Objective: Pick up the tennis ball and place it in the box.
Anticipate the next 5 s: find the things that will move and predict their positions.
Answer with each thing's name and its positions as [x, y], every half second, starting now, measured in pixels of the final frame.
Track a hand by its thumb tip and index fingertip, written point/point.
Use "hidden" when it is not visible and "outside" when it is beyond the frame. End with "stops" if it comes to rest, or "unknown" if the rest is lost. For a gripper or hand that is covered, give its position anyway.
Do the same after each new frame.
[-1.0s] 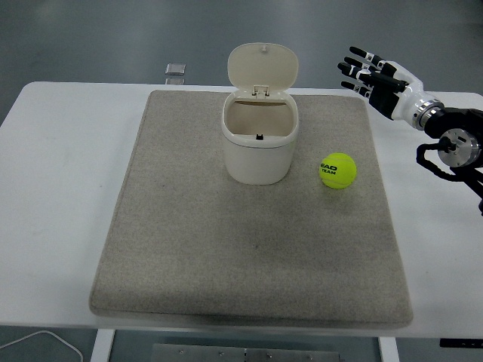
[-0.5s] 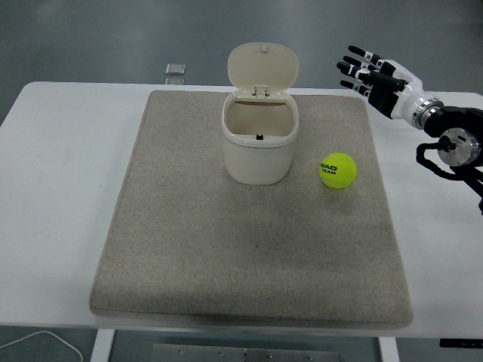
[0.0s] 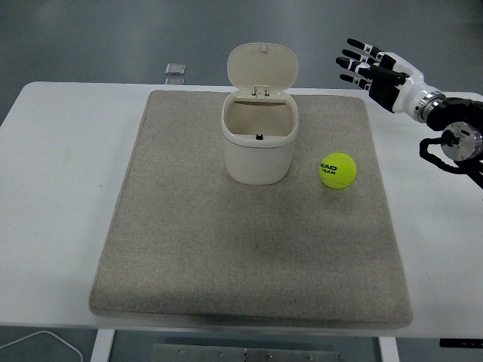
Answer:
yellow tennis ball: [337, 170] [337, 170] [337, 170] [337, 170] [337, 170] [337, 170] [337, 170] [337, 170] [338, 170] [339, 163] [350, 118]
black and white robot hand: [337, 60]/[348, 41] [338, 63]/[349, 42] [337, 77]/[346, 47] [348, 105]/[349, 62] [352, 155]/[334, 103] [350, 182]/[326, 135] [341, 189]/[319, 143] [339, 192]/[317, 148] [337, 191]/[318, 160] [337, 183]/[319, 153] [347, 141]/[325, 108]

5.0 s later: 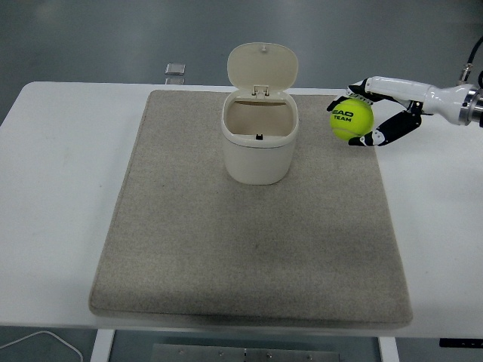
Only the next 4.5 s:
yellow tennis ball: [352, 119] [305, 96] [270, 101] [267, 107] [267, 140] [270, 141] [275, 139] stops
black and white robot hand: [349, 142]/[328, 109] [304, 120]/[279, 85] [269, 124]/[246, 90] [265, 129]/[243, 95] [269, 135]/[241, 91] [274, 133]/[245, 88] [323, 121]/[302, 77] [339, 89]/[337, 49] [346, 60]/[353, 36] [358, 62]/[370, 43]

